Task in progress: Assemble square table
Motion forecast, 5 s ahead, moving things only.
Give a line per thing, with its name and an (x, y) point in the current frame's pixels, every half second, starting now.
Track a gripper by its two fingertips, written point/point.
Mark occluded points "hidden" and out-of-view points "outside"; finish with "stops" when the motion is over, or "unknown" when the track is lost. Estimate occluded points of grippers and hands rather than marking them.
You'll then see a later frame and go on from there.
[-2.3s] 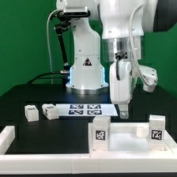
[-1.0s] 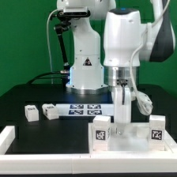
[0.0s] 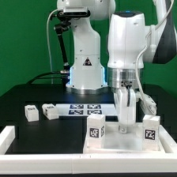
white square tabletop with legs: (124, 138) (123, 136) (121, 134) (116, 133) (111, 132) (110, 131) (108, 131) (111, 129) (109, 128) (100, 129) (94, 130)
gripper: (123, 130)/(123, 131) (123, 130)/(123, 131) (113, 128)/(114, 129) (103, 127)/(105, 128) (90, 128)/(92, 128) (81, 127)/(83, 128) (74, 126)/(77, 127) (74, 130)/(76, 130) (81, 131)/(83, 131) (75, 135)/(77, 135) (88, 145)/(88, 144)

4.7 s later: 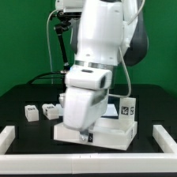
white square tabletop with legs: (96, 129) (93, 131) (113, 136) (113, 136) (115, 135) (126, 134) (129, 136) (129, 139) stops
gripper: (80, 137)/(82, 136) (87, 145)/(87, 144) (108, 154)/(108, 153) (108, 154)/(108, 153) (108, 153)/(108, 152) (125, 148)/(125, 147) (129, 152)/(129, 151) (129, 157)/(126, 147) (129, 158)/(125, 146) (120, 149)/(117, 138) (97, 119)/(105, 113)

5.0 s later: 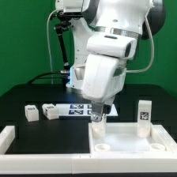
gripper: (97, 119)/(105, 113) (76, 111)/(95, 107) (59, 99)/(83, 98) (61, 97)/(82, 93) (59, 105)/(79, 99) (51, 104)/(70, 99) (50, 104)/(70, 99) (39, 100)/(59, 95) (39, 102)/(58, 97) (43, 109)/(62, 104) (43, 113)/(62, 108)

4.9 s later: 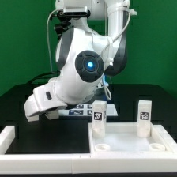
white table leg: (50, 111) (51, 111) (53, 111) (55, 104) (58, 84) (74, 71) (87, 68) (114, 72) (131, 80) (142, 92) (147, 100)
gripper: (44, 112)/(63, 107) (46, 112)/(60, 108) (49, 112)/(57, 109) (50, 108)/(58, 105) (54, 81)/(63, 80) (70, 71)/(80, 69) (77, 66)/(87, 65) (119, 69)/(131, 69) (124, 69)/(137, 70) (138, 89)/(152, 88) (143, 90)/(157, 89)

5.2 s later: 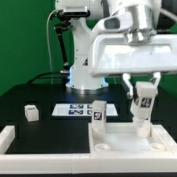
white table leg: (144, 103) (164, 113) (159, 117) (159, 122) (159, 127) (160, 131) stops
gripper: (139, 94)/(153, 93) (155, 108)/(168, 106) (149, 113)/(163, 111) (150, 117)/(163, 114) (151, 123)/(164, 120) (152, 127)/(165, 124) (148, 128)/(168, 125) (143, 129)/(172, 124) (142, 125)/(171, 119) (147, 125)/(175, 117) (146, 124)/(175, 115)

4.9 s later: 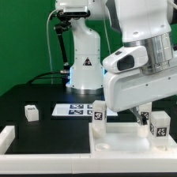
gripper: (146, 124)/(175, 114) (144, 126)/(175, 119) (144, 128)/(174, 121) (151, 126)/(166, 125) (157, 123)/(168, 125) (156, 123)/(165, 126) (146, 126)/(175, 125) (144, 129)/(175, 123) (150, 128)/(165, 126) (153, 127)/(163, 129) (157, 126)/(165, 129)

